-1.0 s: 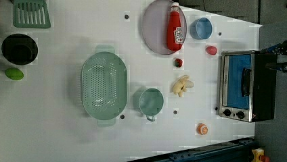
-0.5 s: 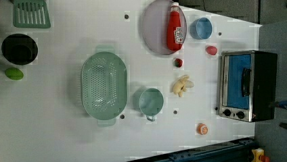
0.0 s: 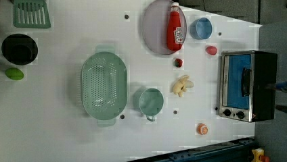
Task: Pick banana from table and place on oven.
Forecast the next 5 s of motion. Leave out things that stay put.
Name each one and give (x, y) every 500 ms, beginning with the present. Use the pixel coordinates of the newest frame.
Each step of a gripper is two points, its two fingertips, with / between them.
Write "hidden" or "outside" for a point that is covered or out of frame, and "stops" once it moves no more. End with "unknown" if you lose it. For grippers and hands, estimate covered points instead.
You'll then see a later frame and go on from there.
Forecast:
peeled toy banana: (182, 85) (182, 85) (182, 85) (181, 86) (182, 86) (186, 84) (211, 83) (246, 86) (260, 91) (274, 95) (282, 99)
black robot gripper: (265, 87)/(275, 112) (216, 82)/(228, 100) (194, 77)/(205, 91) (183, 82)/(194, 95) (179, 83)/(187, 93) (183, 81)/(188, 86) (210, 78)/(215, 85) (239, 78)/(245, 86) outside outside outside

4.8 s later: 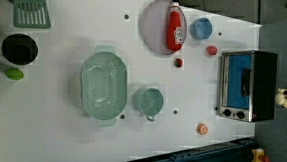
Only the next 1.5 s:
peeled toy banana: (283, 98) (281, 101) (279, 103) (278, 102)
black robot gripper: outside outside (280, 75)/(286, 103) (286, 76)/(284, 101)

